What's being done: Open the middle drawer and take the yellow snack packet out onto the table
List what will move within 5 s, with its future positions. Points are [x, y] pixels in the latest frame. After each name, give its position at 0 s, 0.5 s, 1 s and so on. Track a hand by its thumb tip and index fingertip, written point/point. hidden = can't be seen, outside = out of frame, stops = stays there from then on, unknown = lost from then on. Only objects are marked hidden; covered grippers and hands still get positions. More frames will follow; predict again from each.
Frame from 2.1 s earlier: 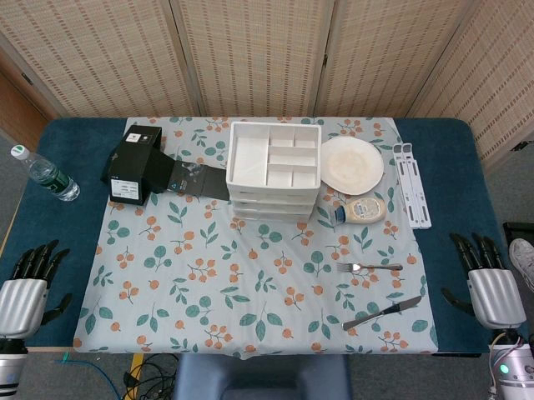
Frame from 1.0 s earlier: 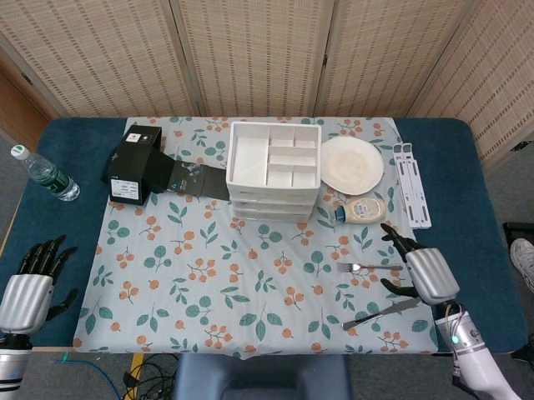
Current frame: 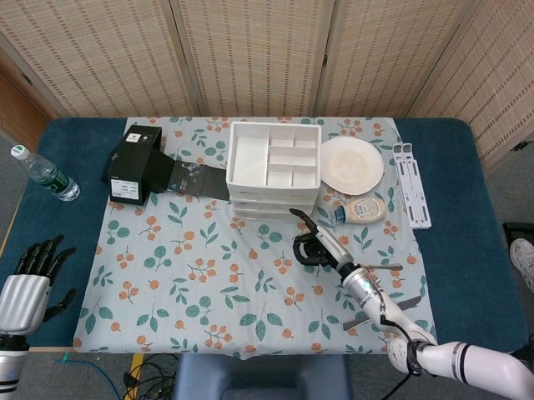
clear plastic drawer: [273, 178] [273, 178] [273, 178] [272, 178] [271, 180] [271, 187] [271, 193] stops
right robot hand: [299, 257]/[290, 210] [280, 246]/[274, 202] [271, 241]/[264, 198] [265, 238]/[259, 198] [264, 238]/[255, 202] [265, 245]/[255, 209] [270, 255]/[260, 216] [281, 265]/[269, 221] [298, 268]/[281, 220] [310, 248]/[294, 201] [306, 245]/[289, 204]

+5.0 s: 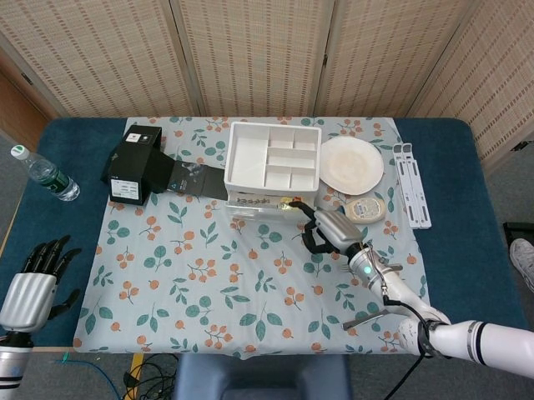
yellow snack packet: [291, 202] [291, 212] [289, 225] [289, 235] [288, 239] [288, 239] [288, 239] [288, 239] [288, 239] [288, 239] [283, 239]
clear plastic drawer: [271, 193] [271, 200] [269, 210] [269, 218] stops
right robot hand: [306, 245]/[289, 204] [305, 251]/[288, 218] [304, 261]/[286, 232] [305, 267]/[287, 241] [308, 265]/[289, 240] [308, 255]/[286, 231] [305, 242]/[285, 231] [307, 238]/[295, 235] [307, 239]/[297, 236] [307, 241]/[298, 238] [302, 241]/[293, 238]

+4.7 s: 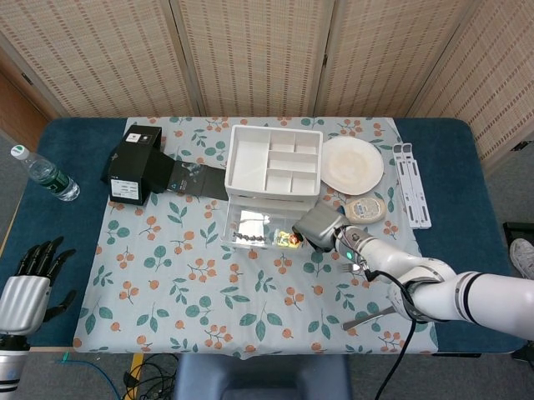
yellow snack packet: [288, 239] [280, 239] [276, 239] [276, 239] [269, 237] [261, 235] [254, 233] stops
right robot hand: [308, 242]/[300, 239] [298, 241]/[289, 238] [294, 240]/[283, 235] [298, 249]/[287, 244] [293, 244]/[281, 237] [288, 239]/[272, 228] [278, 232]/[258, 215] [263, 229]/[238, 208] [248, 251]/[225, 204] [258, 243]/[229, 199] [265, 237]/[236, 204]

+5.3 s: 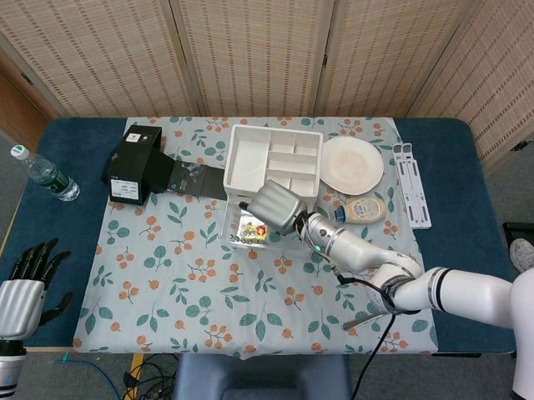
yellow snack packet: [254, 233] [254, 233] [254, 233] [254, 234] [253, 234] [251, 234] [250, 233] [250, 228] [261, 236] [290, 261] [308, 279]
left robot hand: [71, 292]/[70, 252] [69, 294]/[68, 253] [69, 293]/[68, 253] [68, 295]/[66, 254] [67, 295]/[65, 254] [67, 295]/[64, 254] [67, 295]/[64, 255] [68, 294]/[66, 254] [72, 292]/[72, 251] [79, 290]/[79, 250] [82, 289]/[83, 249]
right robot hand: [269, 233]/[241, 208] [264, 234]/[244, 217] [262, 236]/[244, 219] [259, 237]/[241, 221] [257, 237]/[241, 224] [256, 236]/[241, 225] [255, 234]/[241, 224] [257, 229]/[240, 217] [270, 238]/[252, 223] [301, 263]/[284, 248] [317, 281]/[303, 268]

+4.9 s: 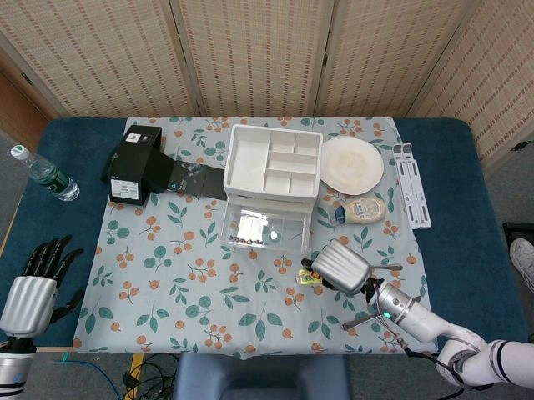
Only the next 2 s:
yellow snack packet: [310, 277] [300, 287] [297, 283] stops
left robot hand: [83, 289]/[83, 249] [82, 291]/[83, 251] [81, 292]/[81, 251] [92, 286]/[94, 247] [97, 285]/[100, 245]
right robot hand: [319, 279]/[305, 266] [310, 291]/[296, 276] [310, 286]/[280, 258] [369, 265]/[355, 241] [429, 276]/[426, 232]

